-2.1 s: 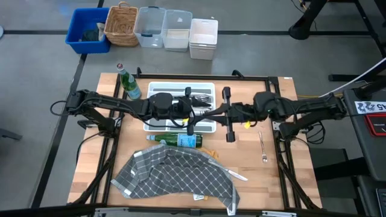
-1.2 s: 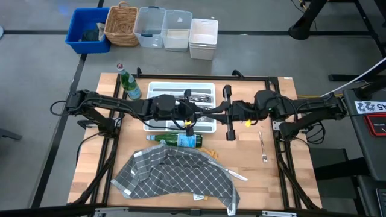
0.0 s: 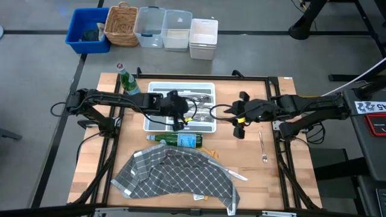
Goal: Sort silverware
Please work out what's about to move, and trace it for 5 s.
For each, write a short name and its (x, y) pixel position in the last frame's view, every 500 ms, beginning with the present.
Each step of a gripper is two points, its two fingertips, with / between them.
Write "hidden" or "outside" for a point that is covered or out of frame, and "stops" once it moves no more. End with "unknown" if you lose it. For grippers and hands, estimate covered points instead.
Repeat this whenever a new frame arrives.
silver fork: (189, 115) (182, 115) (180, 118) (180, 118) (181, 118) (184, 118) stops
robot's left gripper: (188, 111)/(188, 111) (177, 114)/(177, 114) (175, 116)/(175, 116) (173, 116)/(173, 117) (175, 115)/(175, 118) (181, 115)/(182, 118) (183, 118)/(183, 121) stops
robot's right gripper: (222, 119)/(223, 113) (236, 122)/(238, 116) (236, 122)/(238, 116) (235, 122)/(237, 116) (234, 127)/(236, 121) (230, 146)/(233, 141) (224, 169)/(226, 163) (225, 171)/(227, 166) (225, 172)/(226, 167) (223, 173)/(224, 172) (222, 169)/(223, 168)

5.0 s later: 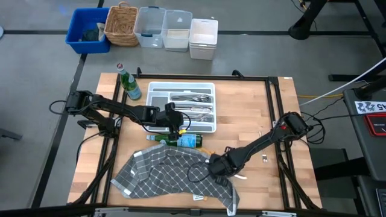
silver table knife: (227, 169) (222, 159) (207, 134) (198, 114) (195, 108) stops
robot's left gripper: (183, 121)/(183, 124) (182, 117)/(183, 120) (170, 111)/(170, 114) (170, 111)/(171, 114) (170, 111)/(171, 114) (170, 111)/(171, 114) (167, 110)/(168, 112) (159, 114)/(159, 116) (161, 122)/(161, 125) (156, 122)/(156, 125) (154, 121)/(154, 123)
robot's right gripper: (222, 169)/(223, 168) (218, 158)/(218, 157) (204, 138)/(204, 136) (196, 106)/(196, 105) (193, 109)/(193, 107) (189, 106)/(189, 105) (189, 108)/(189, 103) (204, 108)/(206, 103) (237, 120)/(241, 115) (241, 127)/(245, 123) (253, 127)/(258, 125)

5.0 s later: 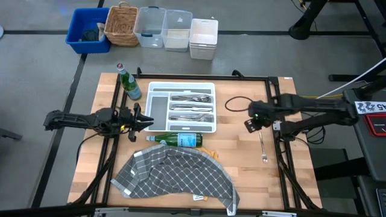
silver fork: (263, 148) (263, 148) (263, 148) (263, 148) (263, 148) (263, 148) (260, 147) (255, 146) (251, 144) (235, 131) (215, 115)
robot's right gripper: (253, 127)/(258, 125) (250, 132)/(255, 131) (255, 139)/(260, 138) (255, 138)/(261, 138) (256, 145)/(262, 146) (263, 146)/(269, 147) (260, 145)/(266, 146) (261, 146)/(262, 147) (251, 146)/(251, 146) (235, 128)/(235, 128) (215, 111)/(215, 110)

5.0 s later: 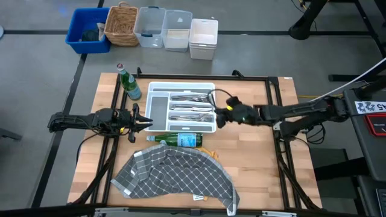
silver fork: (215, 115) (200, 111) (193, 115) (191, 119) stops
robot's right gripper: (215, 111)/(215, 110) (200, 107)/(200, 106) (193, 112)/(193, 112) (194, 115)/(194, 114) (194, 116)/(194, 112) (200, 108)/(201, 104) (223, 108)/(224, 103) (238, 116)/(238, 110) (243, 128)/(242, 123) (239, 128)/(239, 123) (242, 125)/(242, 120)

